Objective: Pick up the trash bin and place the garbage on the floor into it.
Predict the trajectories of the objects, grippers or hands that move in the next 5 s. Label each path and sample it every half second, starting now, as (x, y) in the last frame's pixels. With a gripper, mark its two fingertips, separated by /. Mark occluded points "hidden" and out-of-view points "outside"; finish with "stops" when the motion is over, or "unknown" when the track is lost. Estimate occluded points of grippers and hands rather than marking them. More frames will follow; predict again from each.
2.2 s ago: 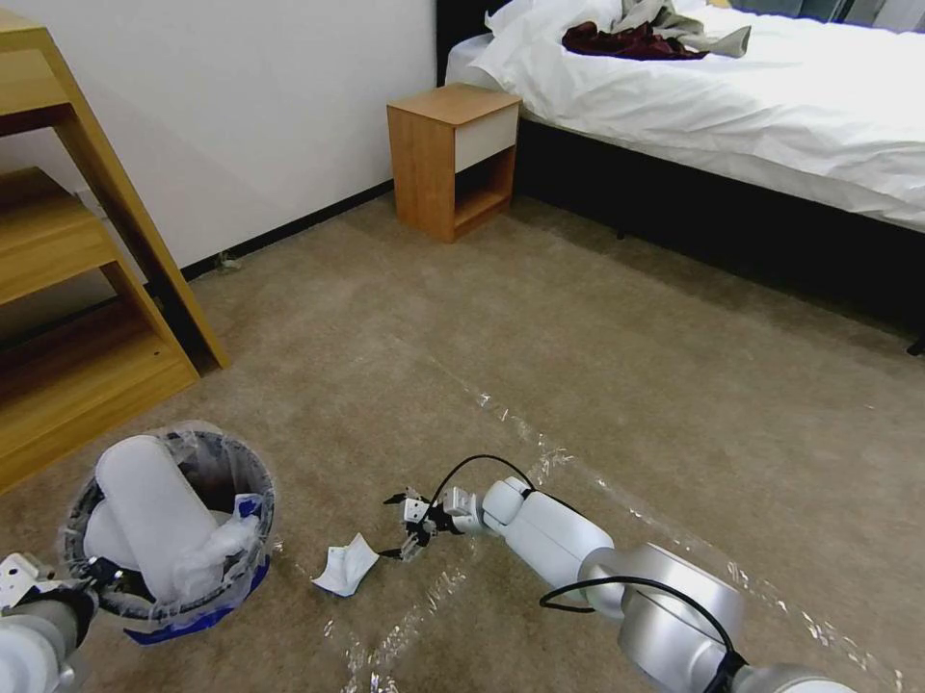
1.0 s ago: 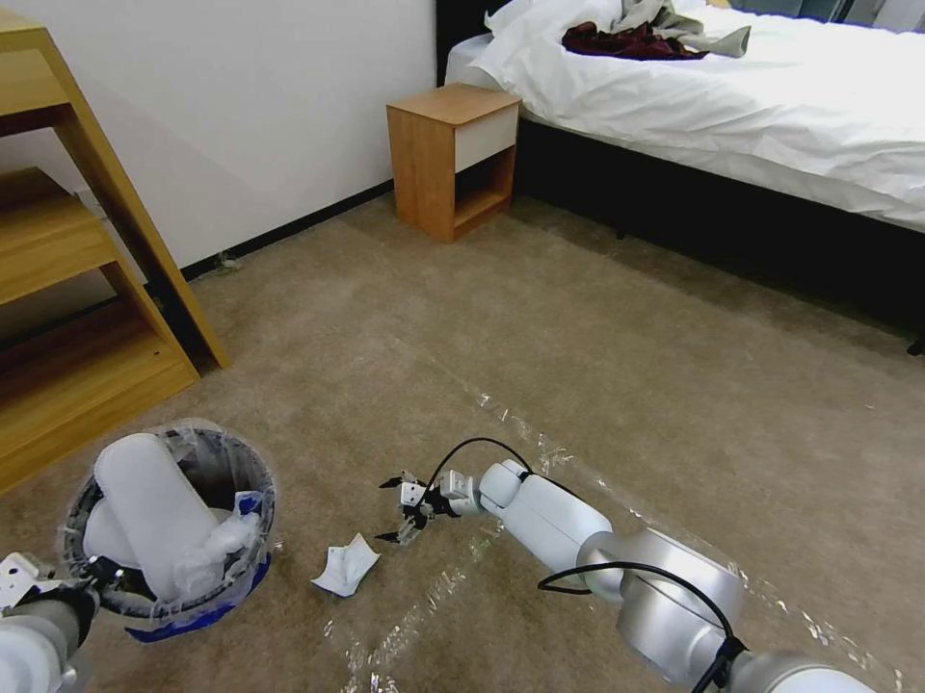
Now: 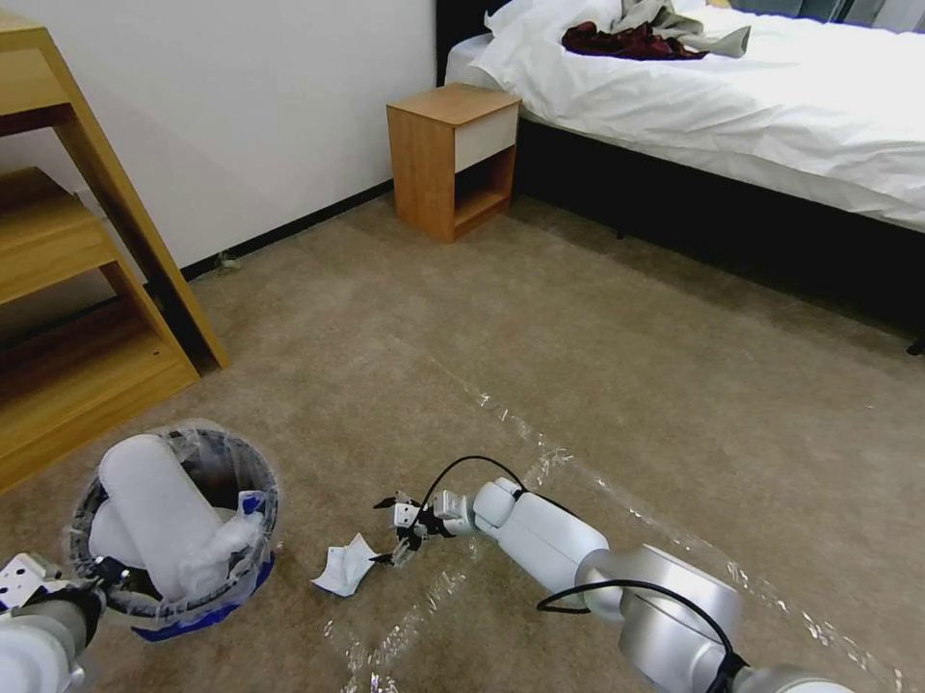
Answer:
trash bin with plastic liner: (172, 530) (175, 532) (178, 533) (180, 535) (182, 537) (192, 537) (201, 537) stops
robot's left gripper: (117, 569)/(117, 569) (121, 570)/(121, 570) (124, 572)/(125, 572) (125, 574)/(126, 574) (127, 576)/(128, 576) (138, 576)/(138, 575) (146, 575)/(146, 575) stops
robot's right gripper: (377, 503)/(373, 555) (378, 513)/(369, 564) (376, 500)/(361, 548) (361, 527)/(351, 579) (365, 538)/(357, 591) (373, 526)/(365, 578) (376, 525)/(369, 576) (368, 535)/(363, 571) (366, 553)/(365, 559) (359, 557)/(359, 558) (359, 551)/(356, 567)

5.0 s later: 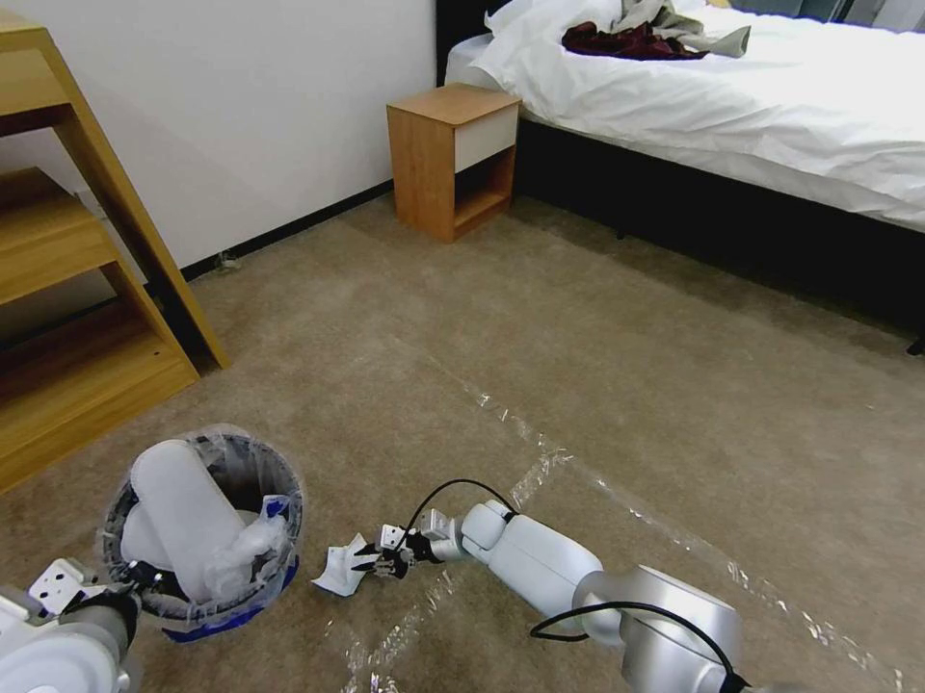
light blue face mask: (343, 566) (348, 566) (350, 567) (353, 569) (356, 570) (359, 573) (358, 576) (356, 575) (346, 572) (337, 567) (329, 551)
robot's right gripper: (359, 551)/(356, 567) (363, 540)/(356, 583) (365, 536)/(357, 589) (364, 540)/(356, 592) (367, 545)/(358, 597) (367, 548)/(357, 600) (368, 554)/(359, 607) (368, 551)/(358, 603) (362, 559)/(355, 593) (350, 562)/(350, 564) (350, 558)/(350, 559)

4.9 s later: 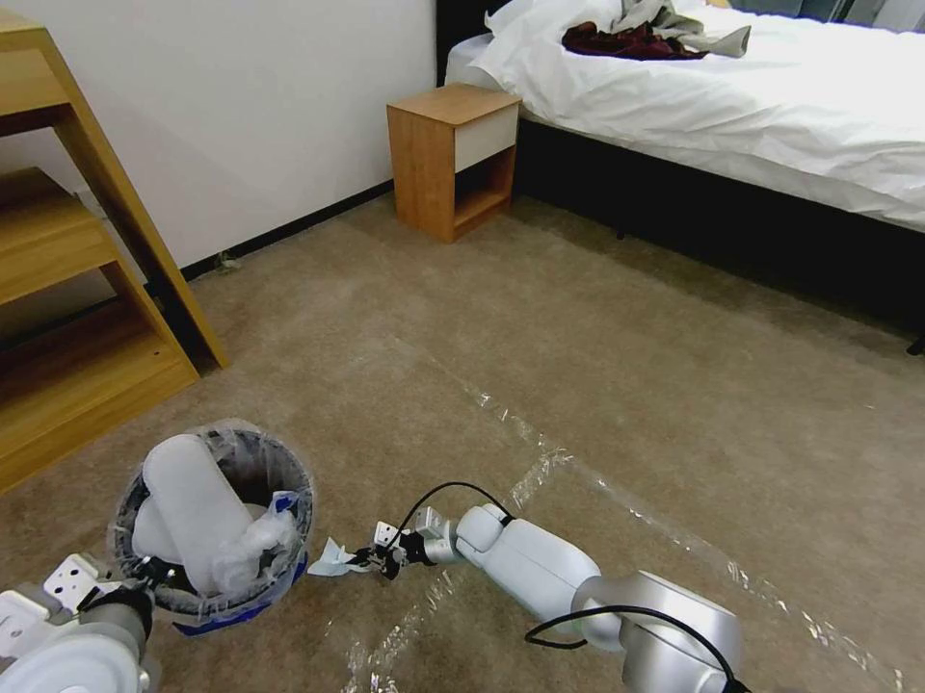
trash bin with plastic liner: (211, 527) (202, 507) (196, 495) (197, 505) stops
light blue face mask: (337, 559) (299, 499) (301, 427) (346, 365) (379, 273) (364, 126) (185, 188) (136, 437) (204, 461) (209, 469) (206, 480)
robot's left gripper: (156, 565)/(156, 564) (150, 548)/(150, 548) (143, 533)/(143, 533) (138, 539)/(138, 538) (141, 538)/(141, 538) (141, 545)/(142, 544) stops
robot's right gripper: (350, 559)/(350, 559) (299, 499)/(299, 499) (320, 411)/(320, 411) (367, 376)/(367, 376) (396, 273)/(396, 273) (381, 122)/(381, 123) (234, 179)/(234, 180) (173, 418)/(172, 419) (226, 440)/(226, 441) (239, 445)/(239, 445) (227, 463)/(227, 463)

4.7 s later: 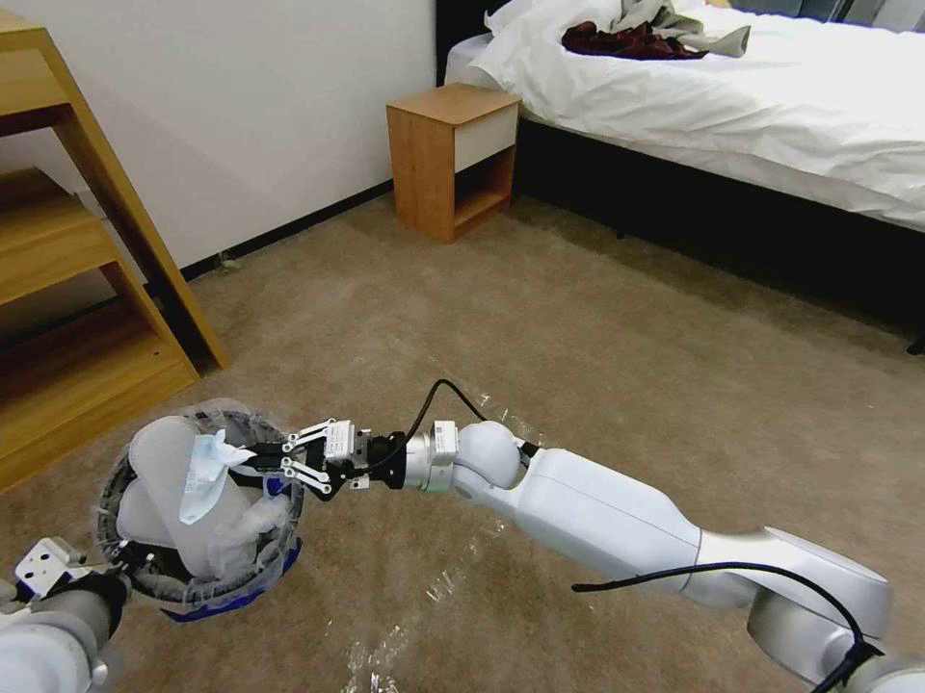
light blue face mask: (211, 472) (203, 485) (195, 498) (214, 520) (226, 537) (219, 536) (216, 539) stops
robot's right gripper: (235, 457)/(235, 457) (229, 473)/(229, 475) (222, 459)/(219, 510) (234, 437)/(231, 526) (237, 371)/(225, 460) (379, 203)/(327, 254) (567, 222)/(508, 235) (671, 306)/(607, 308) (679, 358)/(610, 363) (669, 379)/(600, 384) (673, 392)/(602, 395)

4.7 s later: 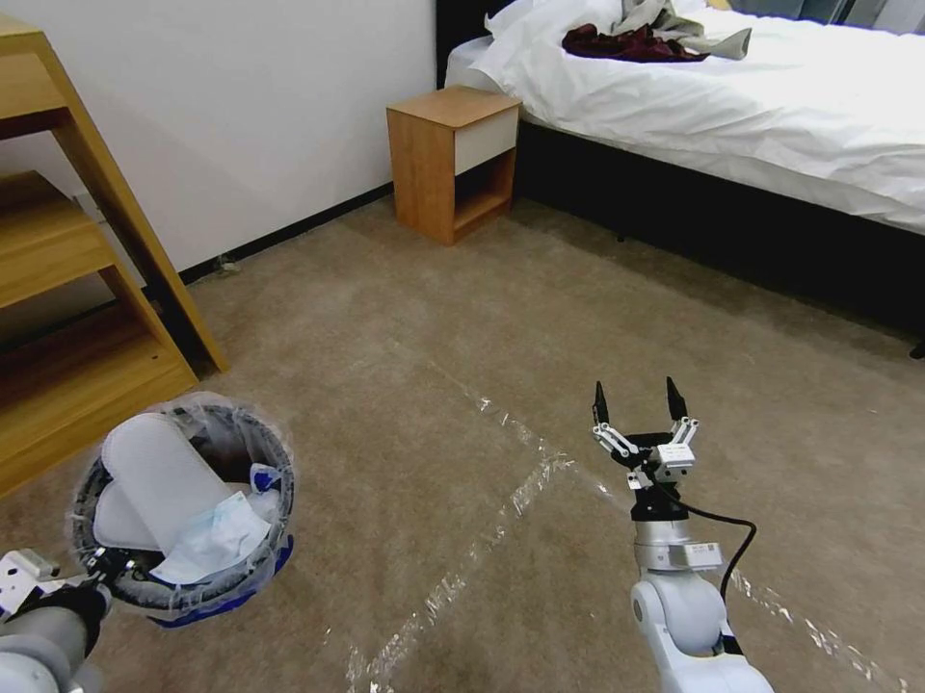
robot's right gripper: (671, 382)/(601, 386) (670, 393)/(599, 397) (662, 388)/(592, 393) (658, 388)/(589, 393) (651, 389)/(582, 396) (649, 388)/(580, 395) (642, 389)/(575, 396) (641, 385)/(574, 393) (650, 387)/(583, 391) (652, 386)/(584, 390) (660, 388)/(592, 391)

